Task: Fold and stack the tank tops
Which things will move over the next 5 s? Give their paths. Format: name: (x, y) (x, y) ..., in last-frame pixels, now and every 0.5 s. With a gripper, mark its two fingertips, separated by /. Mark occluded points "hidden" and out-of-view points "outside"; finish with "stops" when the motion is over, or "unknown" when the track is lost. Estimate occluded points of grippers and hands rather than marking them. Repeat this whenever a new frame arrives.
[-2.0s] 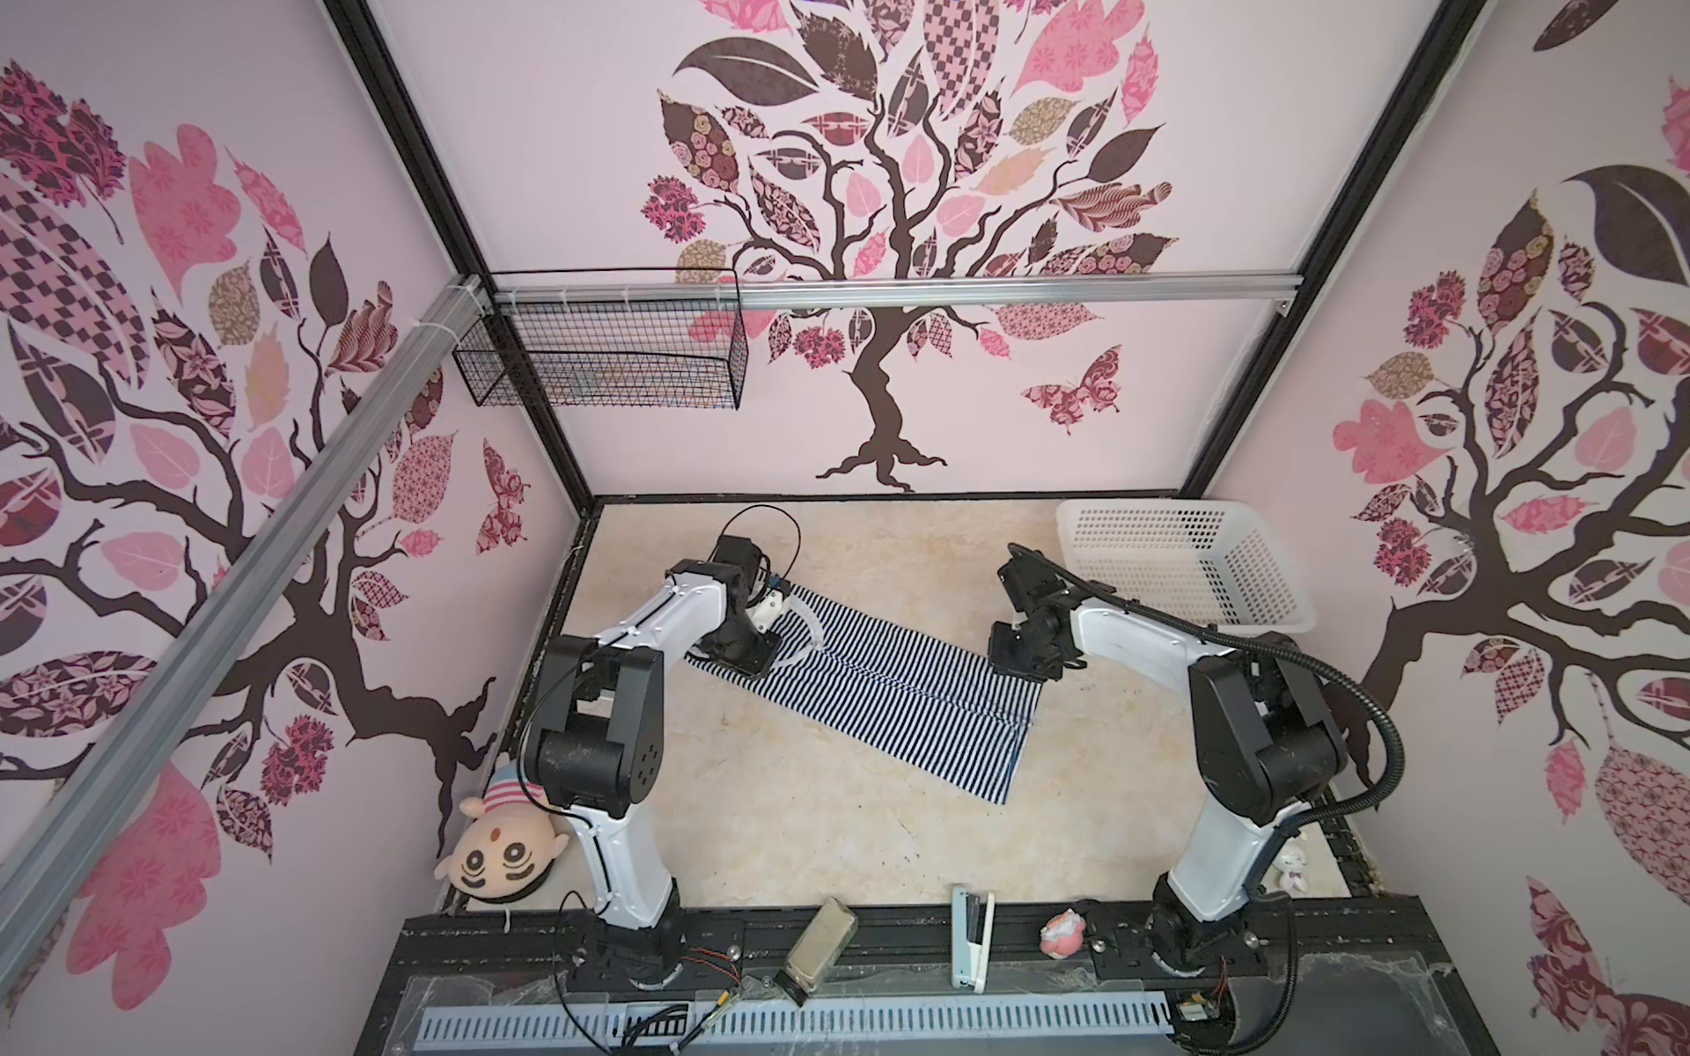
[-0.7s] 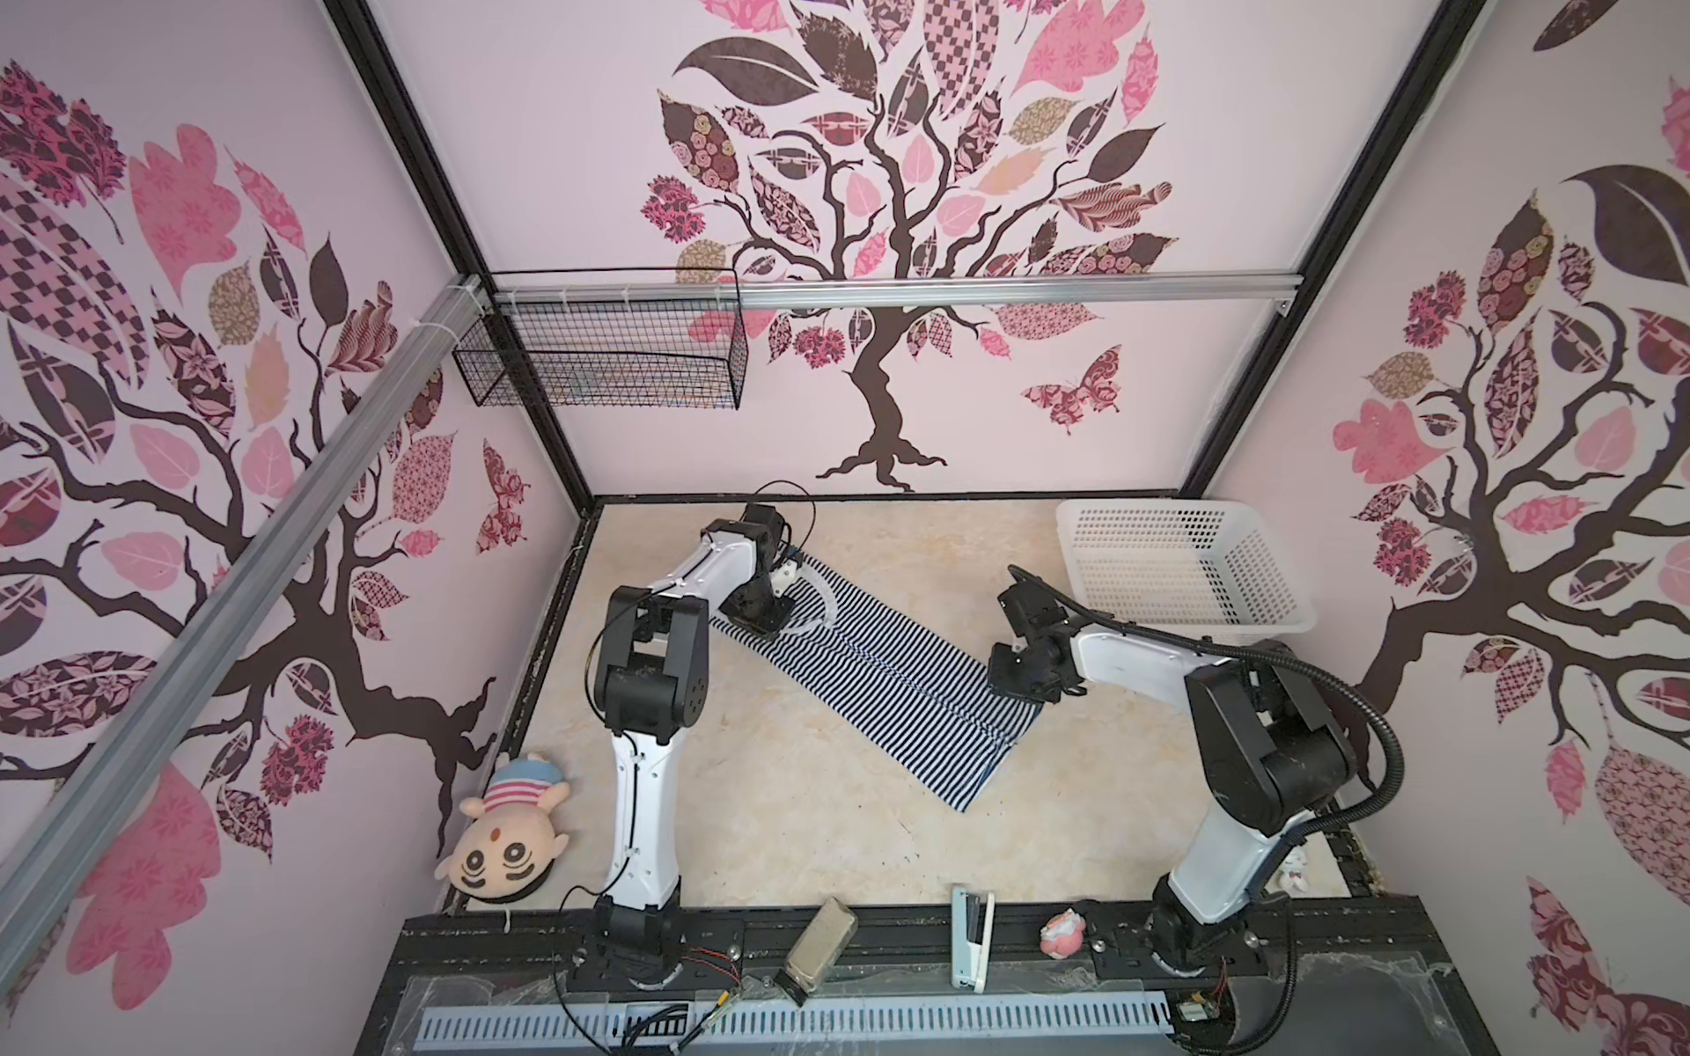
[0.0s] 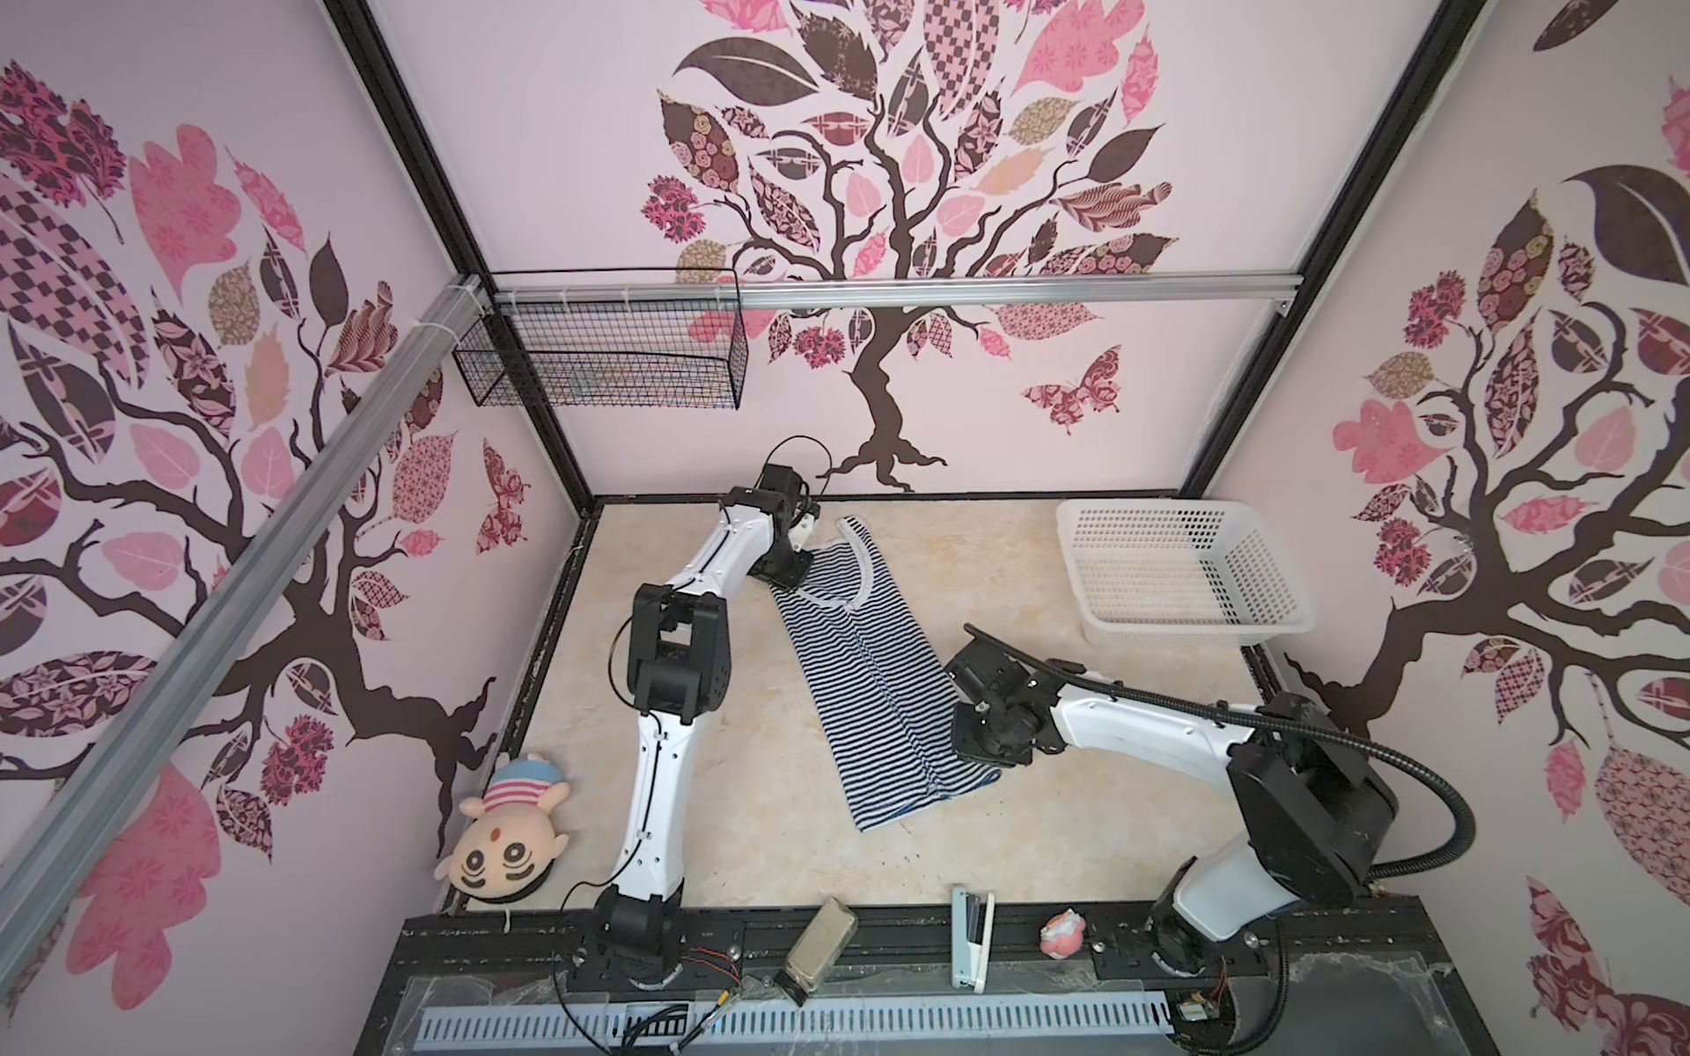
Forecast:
left gripper: (792, 581)/(784, 589) (801, 622)/(792, 634) (807, 653)/(798, 667) (805, 643)/(798, 651) (798, 628)/(789, 638) (765, 657)/(748, 677) (752, 779)/(730, 803) (764, 805)/(737, 828) (779, 816)/(752, 838) (788, 814)/(764, 835) (791, 813)/(773, 834)
right gripper: (972, 755)/(982, 760) (959, 746)/(971, 753) (949, 740)/(962, 748) (943, 750)/(954, 758) (904, 768)/(914, 778) (911, 759)/(922, 778) (931, 804)/(942, 827) (915, 800)/(926, 818) stops

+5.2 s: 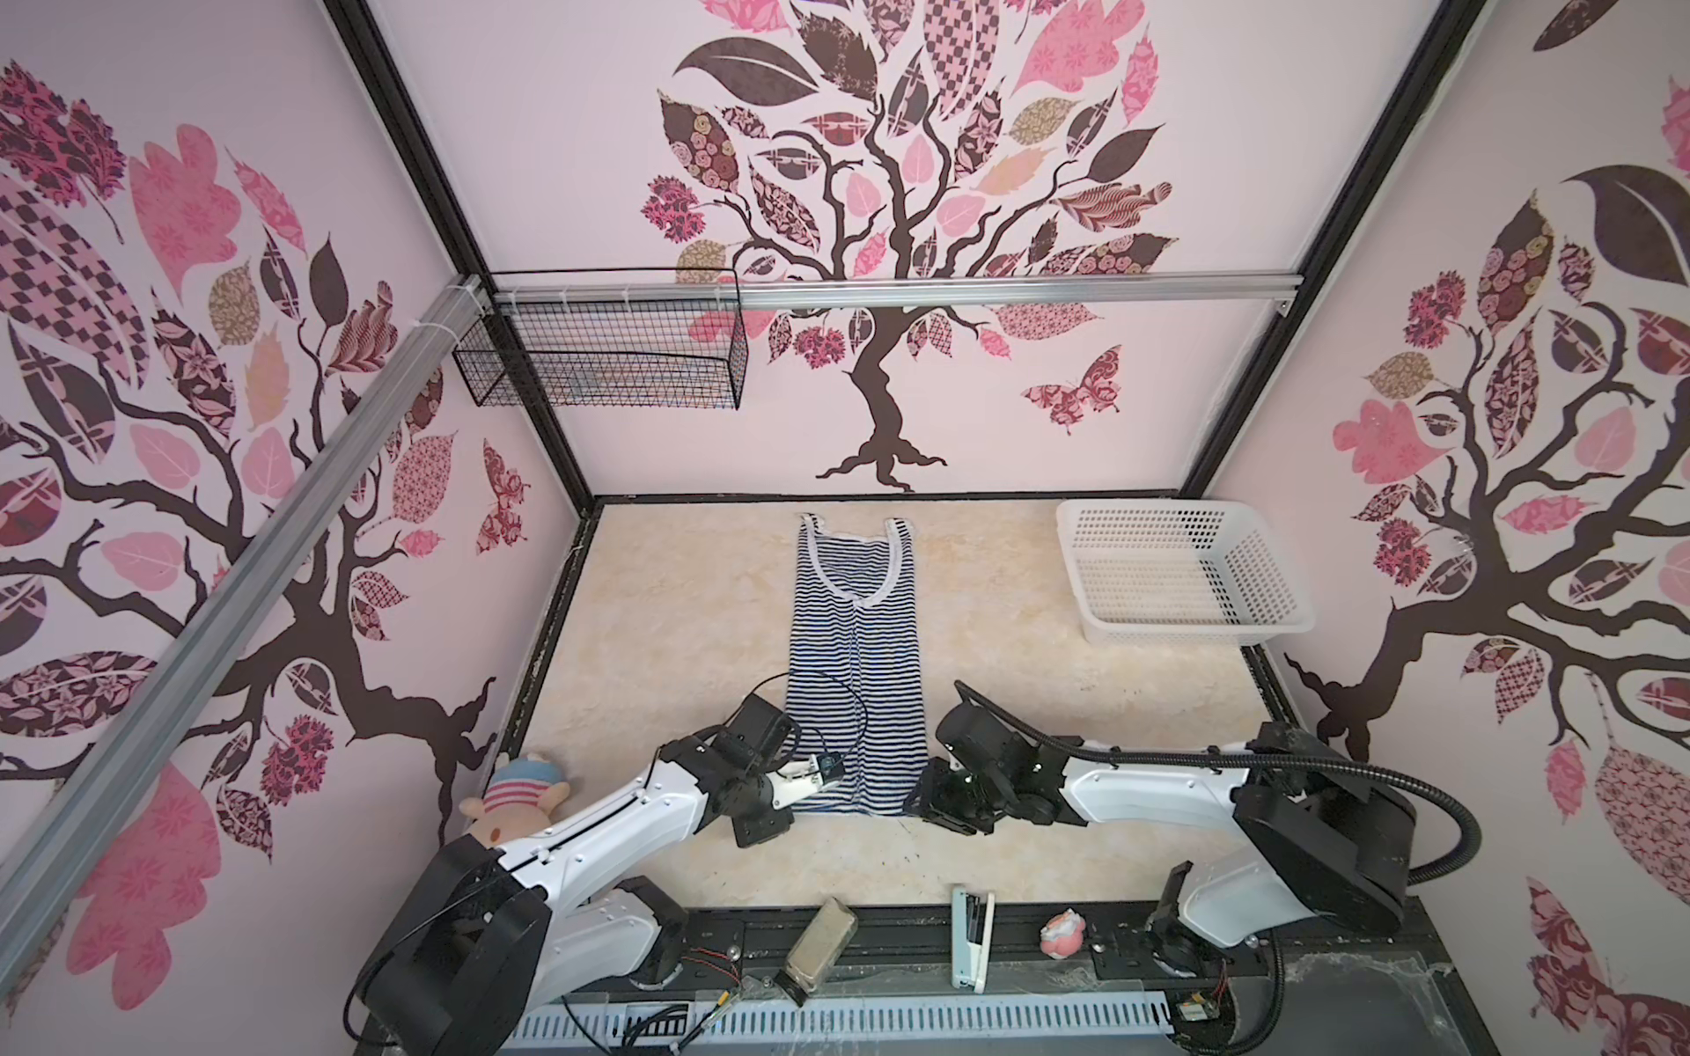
navy and white striped tank top: (853, 681) (853, 681) (853, 681) (855, 681) (858, 684) (858, 693) (861, 684) (865, 671) (868, 657) stops
left gripper: (792, 813)/(776, 834) (795, 810)/(784, 824) (795, 810)/(785, 820) (797, 807)/(789, 815) (798, 803)/(790, 811) (791, 805)/(783, 815) (792, 759)/(784, 769) (796, 702)/(788, 711) (799, 645)/(792, 653) (800, 624)/(792, 634) (799, 617)/(790, 629)
right gripper: (906, 800)/(916, 816) (906, 800)/(916, 813) (911, 798)/(916, 808) (916, 793)/(921, 801) (927, 786)/(932, 794) (936, 773)/(941, 781) (933, 726)/(938, 734) (928, 669)/(933, 677) (923, 613)/(928, 621) (915, 595)/(920, 603) (909, 589)/(916, 599)

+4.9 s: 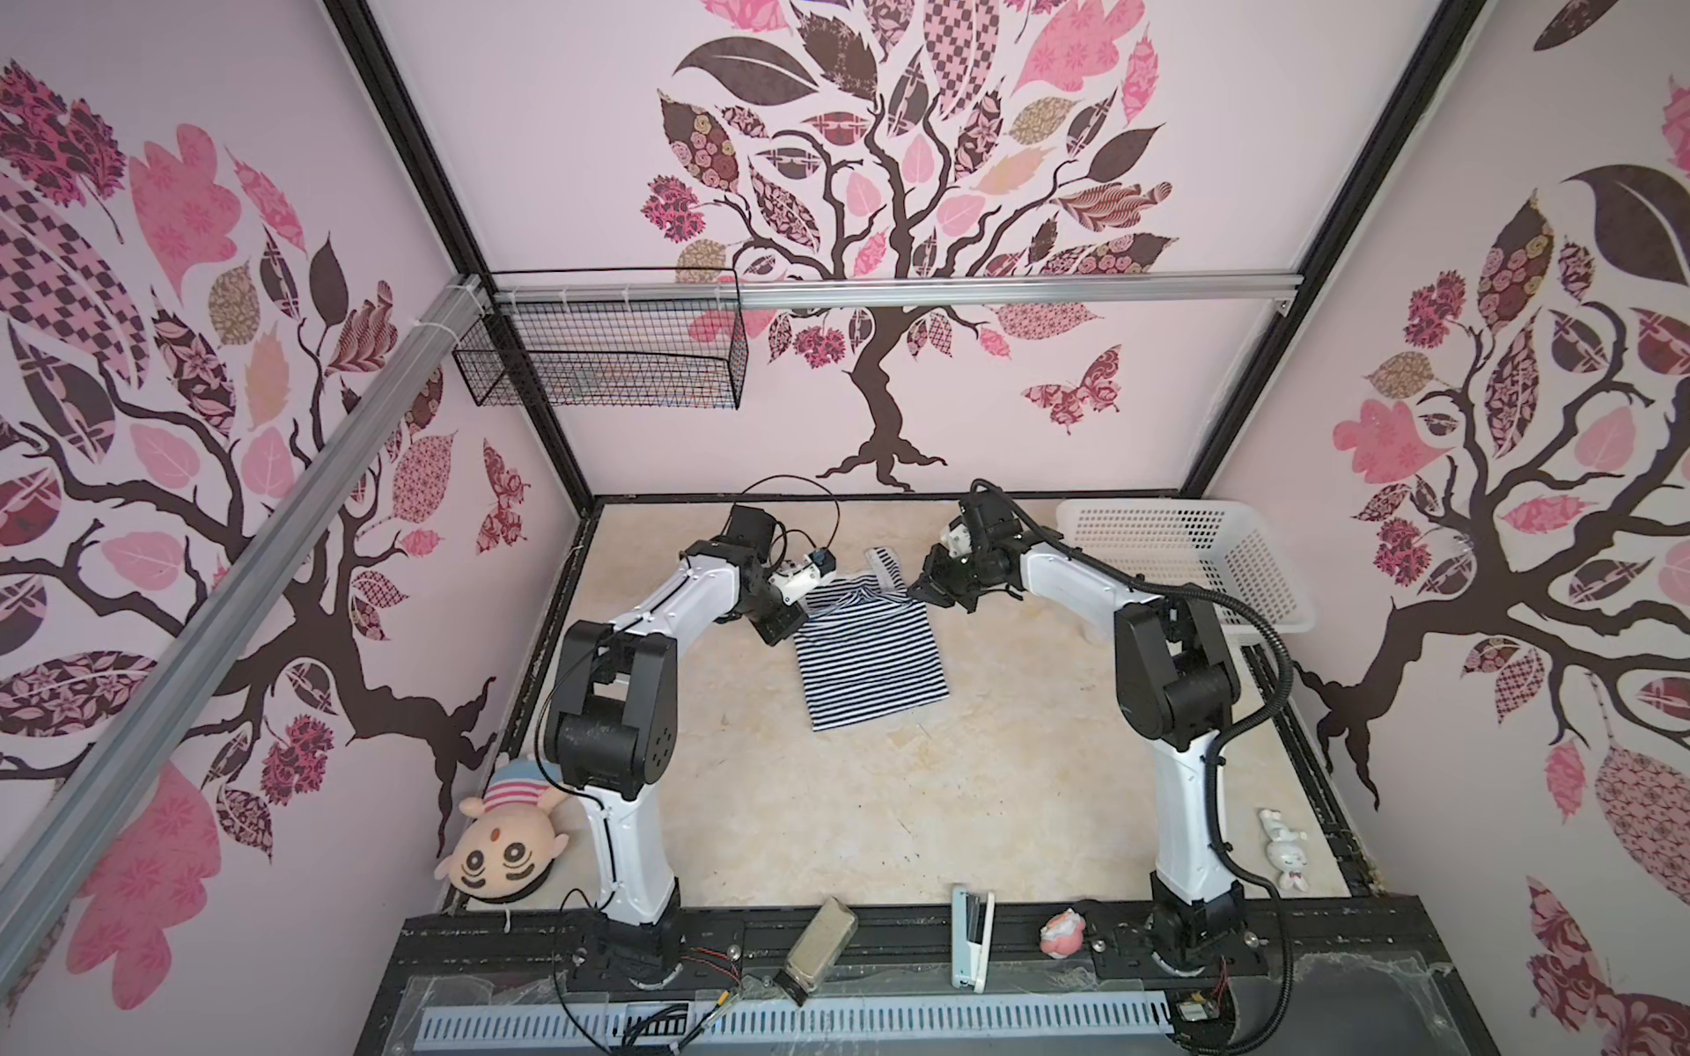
left gripper: (800, 615)/(792, 626) (793, 623)/(782, 641) (796, 659)/(782, 679) (805, 704)/(790, 721) (808, 703)/(794, 718) (813, 696)/(801, 710) stops
right gripper: (908, 589)/(914, 597) (912, 589)/(925, 610) (926, 618)/(945, 644) (940, 660)/(958, 680) (936, 660)/(954, 678) (934, 657)/(950, 673) (932, 657)/(947, 672) (932, 662)/(946, 675) stops

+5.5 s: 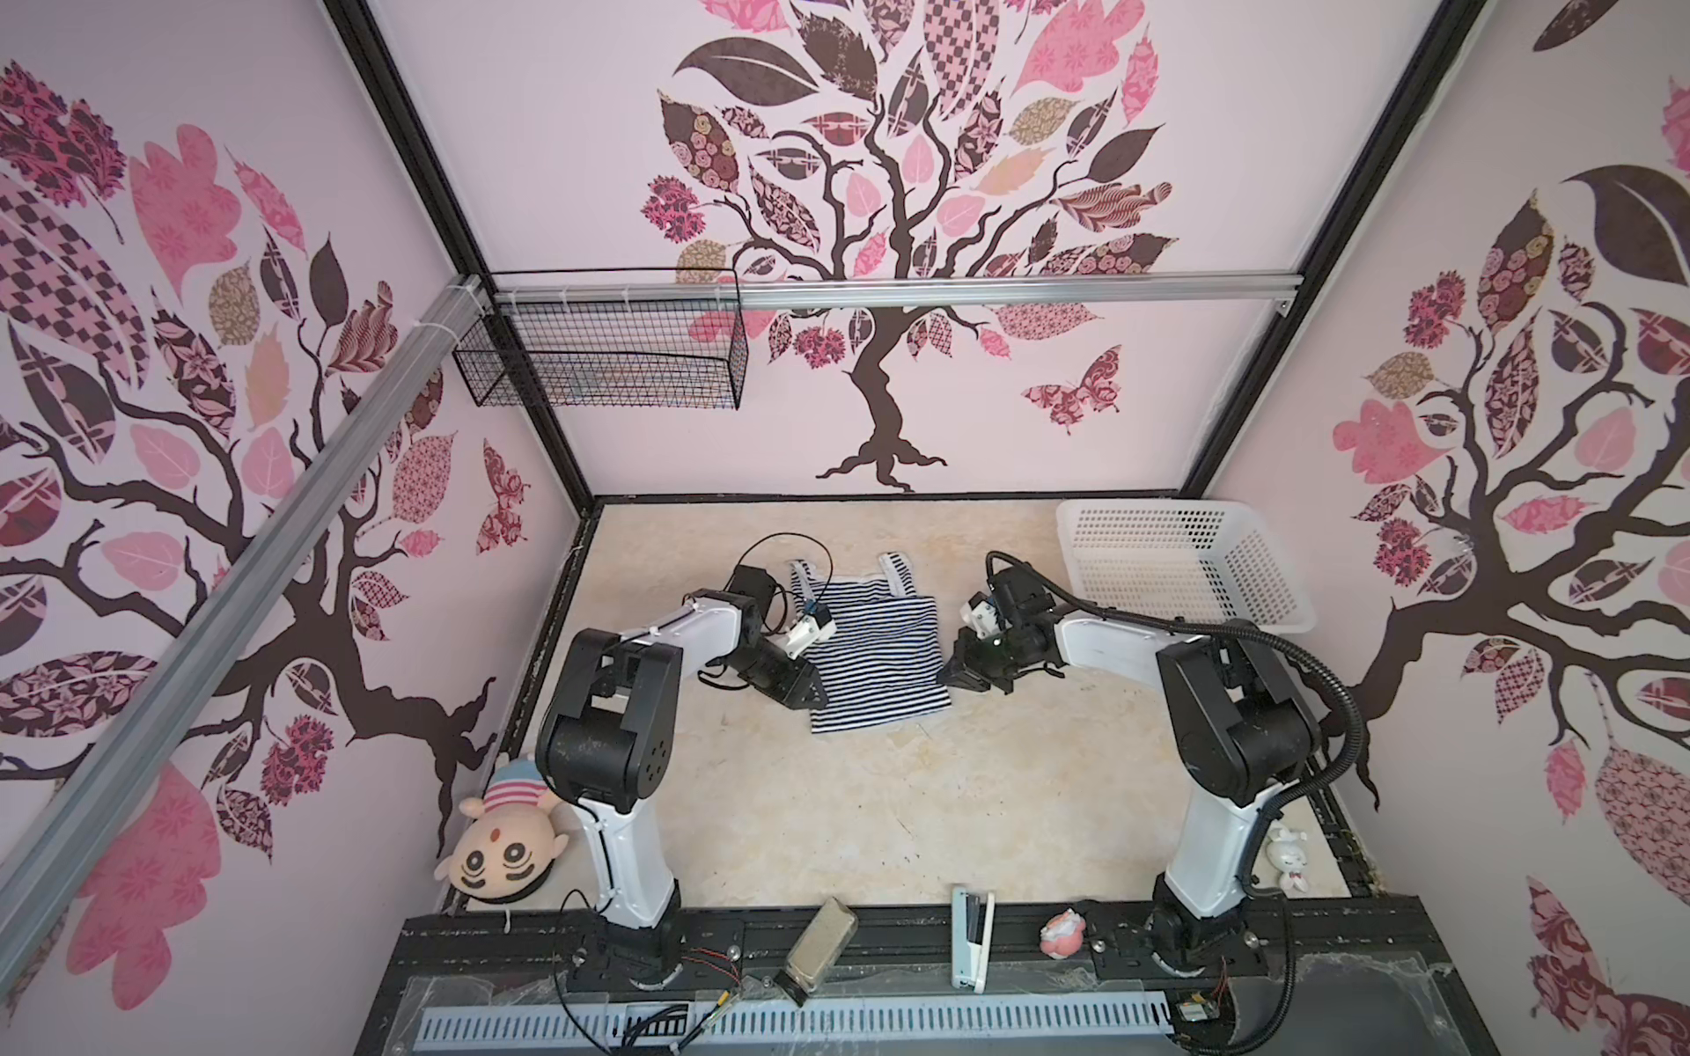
navy and white striped tank top: (874, 652) (874, 652) (874, 652) (873, 655) (871, 659) (871, 675) (879, 693) (882, 705) stops
left gripper: (824, 697)/(816, 708) (816, 692)/(808, 702) (819, 692)/(811, 702) (820, 695)/(813, 706) (819, 702)/(811, 712) (821, 722)/(813, 730) (829, 748)/(821, 756) (825, 769)/(817, 777) (824, 782)/(816, 790) (825, 771)/(817, 781) (833, 758)/(825, 768)
right gripper: (937, 676)/(945, 684) (935, 673)/(943, 681) (935, 671)/(943, 678) (935, 671)/(943, 679) (937, 677)/(945, 685) (945, 692)/(953, 700) (954, 714)/(962, 722) (960, 726)/(968, 734) (959, 731)/(973, 745) (958, 712)/(980, 730) (943, 719)/(966, 735)

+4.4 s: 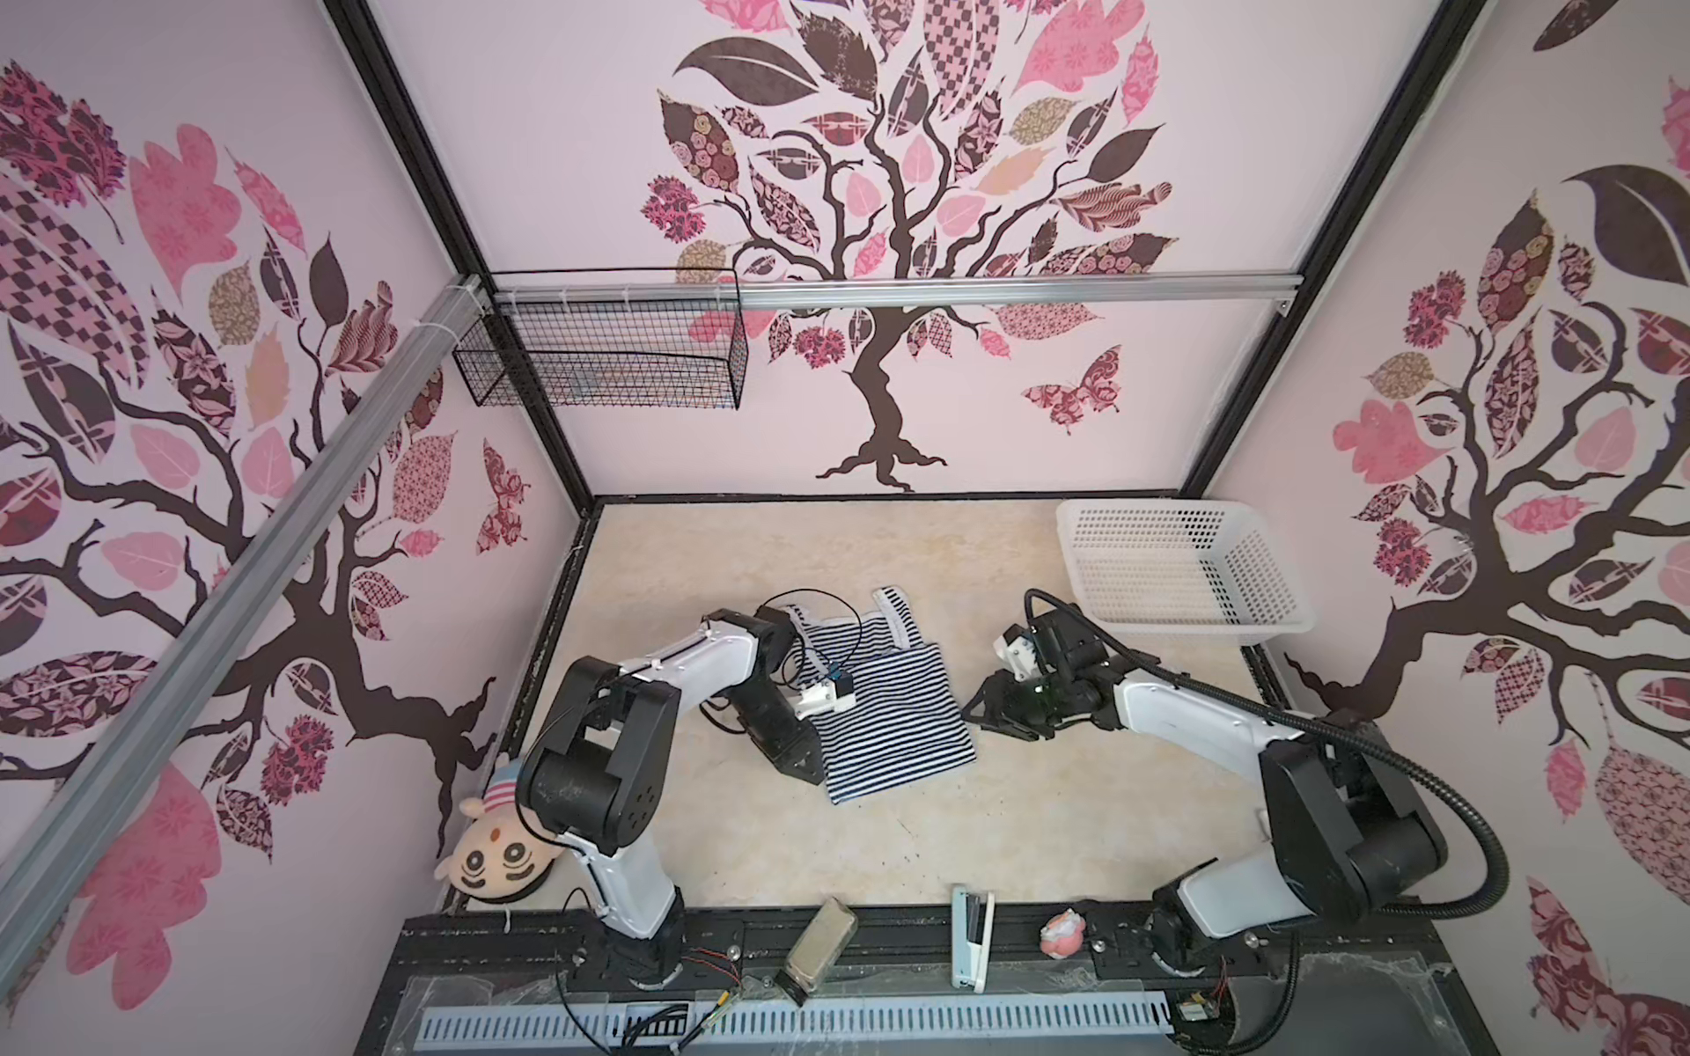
navy and white striped tank top: (885, 710) (885, 710) (885, 710) (880, 701) (863, 674) (861, 671) (861, 671) (861, 671) (863, 671) (862, 690) (861, 710)
left gripper: (824, 774)/(816, 784) (831, 760)/(824, 771) (832, 772)/(824, 781) (827, 730)/(819, 738) (810, 671)/(803, 681) (795, 706)/(783, 719) (787, 739)/(771, 755) (795, 737)/(784, 750) (795, 731)/(787, 739) (794, 743)/(787, 751) (792, 755)/(787, 763)
right gripper: (961, 710)/(982, 729) (946, 718)/(969, 734) (944, 723)/(962, 737) (934, 733)/(945, 741) (898, 722)/(908, 733) (905, 741)/(917, 756) (914, 758)/(927, 774) (908, 755)/(919, 768) (914, 758)/(922, 766) (926, 755)/(932, 763) (937, 752)/(943, 760)

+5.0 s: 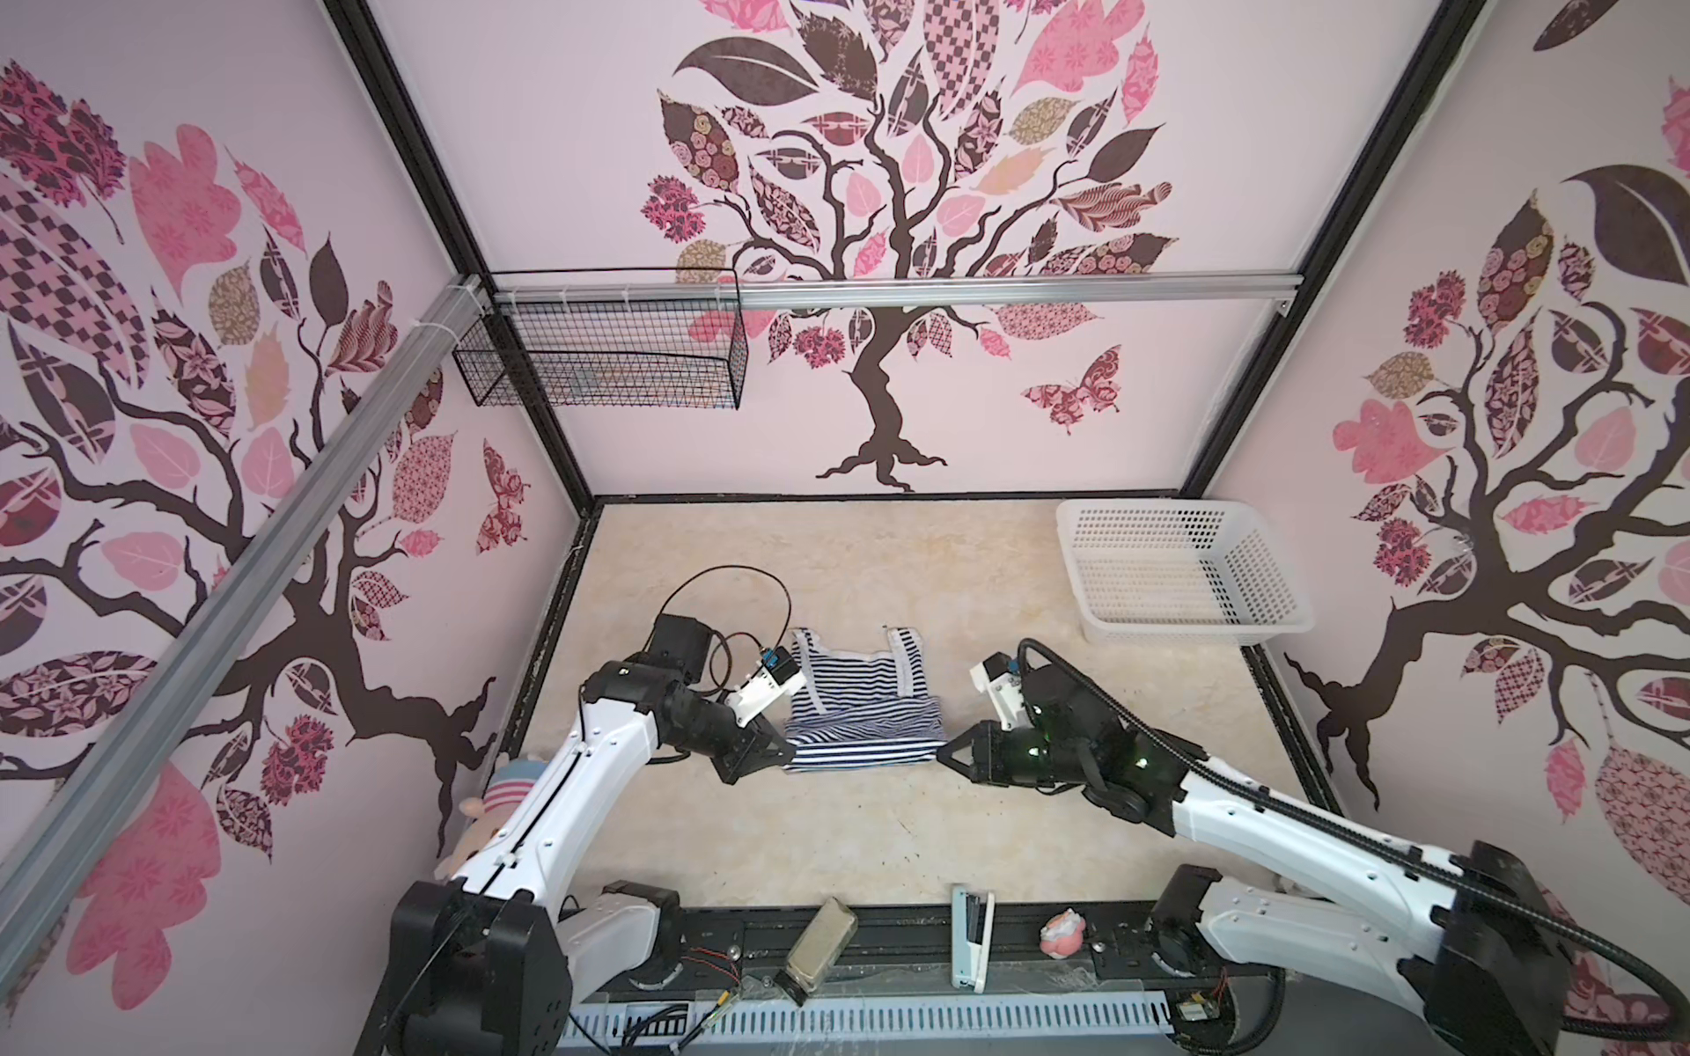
navy and white striped tank top: (861, 710) (864, 723) (867, 733) (876, 741) stops
left gripper: (792, 755)/(787, 763) (795, 736)/(790, 744) (799, 721)/(793, 729) (806, 736)/(798, 746) (815, 781)/(804, 794) (827, 825)/(815, 840) (837, 848)/(823, 866) (840, 859)/(827, 880) (844, 856)/(829, 877) (852, 839)/(841, 851) (854, 832)/(846, 840)
right gripper: (937, 752)/(943, 760) (933, 722)/(938, 730) (932, 697)/(937, 705) (950, 716)/(956, 724) (968, 749)/(973, 757) (965, 748)/(970, 756) (962, 744)/(968, 752) (961, 742)/(967, 750) (959, 740)/(964, 747) stops

